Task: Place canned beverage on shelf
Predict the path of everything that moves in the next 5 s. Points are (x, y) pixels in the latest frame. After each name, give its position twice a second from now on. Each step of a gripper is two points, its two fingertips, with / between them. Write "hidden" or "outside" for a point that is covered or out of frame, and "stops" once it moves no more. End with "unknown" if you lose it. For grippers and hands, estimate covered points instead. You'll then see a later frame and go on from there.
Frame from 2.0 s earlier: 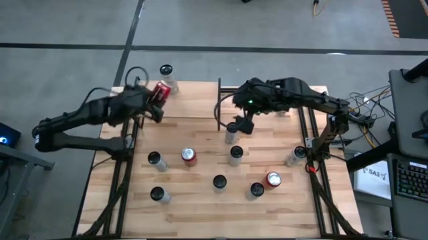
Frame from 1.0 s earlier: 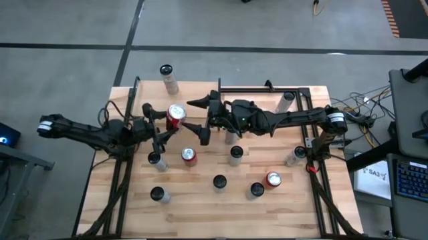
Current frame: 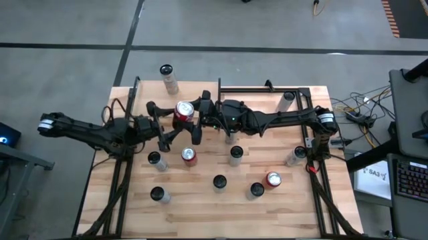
red soda can: (183, 116) (187, 93) (192, 92) (198, 91) (200, 92) (204, 91) (208, 90) (207, 88) hidden hidden hidden
robot's left gripper: (178, 110)/(183, 127) (161, 101)/(169, 117) (142, 90)/(153, 104) (140, 90)/(151, 104) (142, 91)/(152, 105) (148, 97)/(158, 111) (163, 109)/(169, 124) (166, 112)/(171, 128) stops
robot's right gripper: (174, 117)/(179, 103) (179, 93)/(187, 81) (187, 89)/(196, 82) (192, 88)/(202, 82) (193, 91)/(205, 83) (198, 89)/(211, 80) (194, 93)/(203, 83) (199, 92)/(199, 91) (202, 88)/(202, 88) (204, 84)/(204, 84) (206, 81)/(206, 81)

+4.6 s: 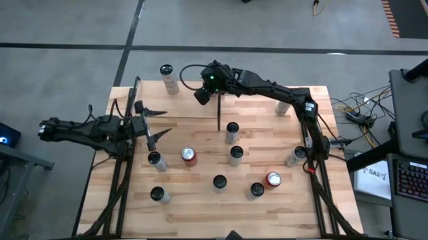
robot's left gripper: (167, 113)/(172, 128) (167, 113)/(172, 128) (168, 113)/(172, 128) (175, 117)/(179, 131) (179, 118)/(183, 132) stops
robot's right gripper: (204, 83)/(204, 83) (206, 80)/(206, 80) (204, 83)/(204, 83) (210, 85)/(210, 85) (221, 62)/(221, 62) (224, 66)/(224, 66) (217, 73)/(217, 73) (216, 67)/(216, 67) (210, 73)/(210, 72) (211, 74)/(211, 74) (213, 72)/(213, 72)

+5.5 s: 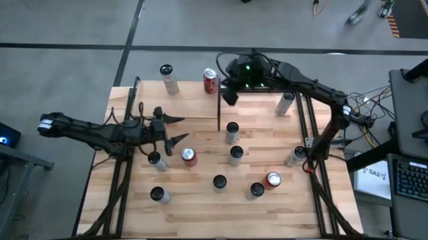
white can with black top: (158, 161) (158, 161) (158, 161) (158, 161) (158, 161) (158, 161) (158, 161) (164, 159) (173, 155) (181, 152) (186, 151)
robot's left gripper: (185, 119)/(189, 133) (190, 131)/(192, 146) (159, 146)/(161, 159) (155, 152)/(157, 165) (155, 148)/(157, 164) (156, 149)/(158, 165) (156, 152)/(158, 166) (158, 152)/(158, 164) (171, 141)/(168, 154) (176, 143)/(172, 157) (181, 142)/(178, 155)
robot's right gripper: (221, 86)/(221, 86) (228, 117)/(228, 117) (231, 125)/(231, 125) (230, 125)/(230, 125) (230, 125)/(230, 125) (230, 125)/(230, 125) (230, 126)/(230, 126) (229, 127)/(229, 127) (211, 137)/(211, 137) (201, 145)/(200, 139) (201, 157)/(199, 141)

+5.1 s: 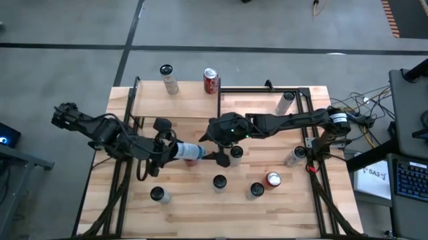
white can with black top: (187, 151) (189, 150) (194, 140) (200, 123) (199, 112) (198, 106) (198, 106) (197, 107) (196, 108) (187, 114) (179, 141)
robot's left gripper: (182, 142)/(179, 155) (185, 142)/(181, 155) (182, 131)/(180, 148) (172, 114)/(176, 131) (175, 116)/(181, 132) (178, 108)/(186, 121) (187, 103)/(196, 116) (195, 99)/(205, 112) (196, 101)/(204, 111) (187, 107)/(191, 120) (179, 142)/(174, 156)
robot's right gripper: (201, 159)/(199, 143) (197, 157)/(195, 145) (203, 151)/(202, 140) (207, 133)/(209, 122) (199, 121)/(204, 110) (196, 114)/(203, 104) (197, 113)/(205, 103) (197, 114)/(205, 104) (196, 117)/(205, 105) (196, 127)/(204, 112) (190, 155)/(188, 136)

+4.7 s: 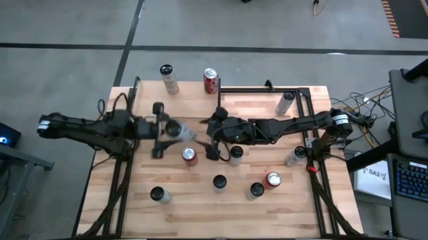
white can with black top: (180, 131) (179, 149) (180, 148) (179, 138) (185, 119) (191, 109) (195, 100) (195, 100) (194, 100) (186, 98) (181, 98)
robot's left gripper: (183, 126)/(182, 141) (183, 143)/(178, 157) (185, 140)/(180, 156) (182, 129)/(179, 147) (176, 108)/(179, 129) (180, 99)/(188, 116) (187, 93)/(196, 107) (191, 92)/(198, 103) (191, 93)/(196, 103) (182, 88)/(189, 96) (178, 90)/(184, 100)
robot's right gripper: (194, 140)/(198, 123) (187, 159)/(184, 141) (184, 155)/(182, 143) (185, 147)/(185, 135) (189, 124)/(193, 113) (198, 108)/(207, 99) stops

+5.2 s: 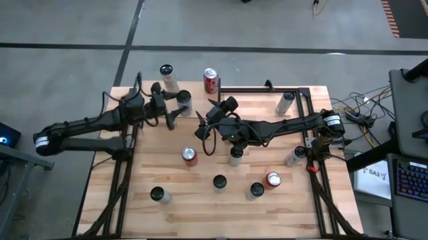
robot's left gripper: (183, 95)/(187, 105) (185, 94)/(188, 105) (184, 92)/(188, 102) (187, 91)/(191, 101) (186, 88)/(192, 100) (177, 88)/(183, 101) (175, 105)/(177, 113) (171, 111)/(171, 112) (163, 102)/(163, 102) stops
robot's right gripper: (197, 111)/(207, 100) (198, 109)/(208, 98) (195, 109)/(205, 97) (195, 109)/(205, 97) (195, 110)/(205, 98) (202, 108)/(209, 98) (202, 98)/(202, 98) (191, 90)/(191, 90) (190, 85)/(190, 85) stops

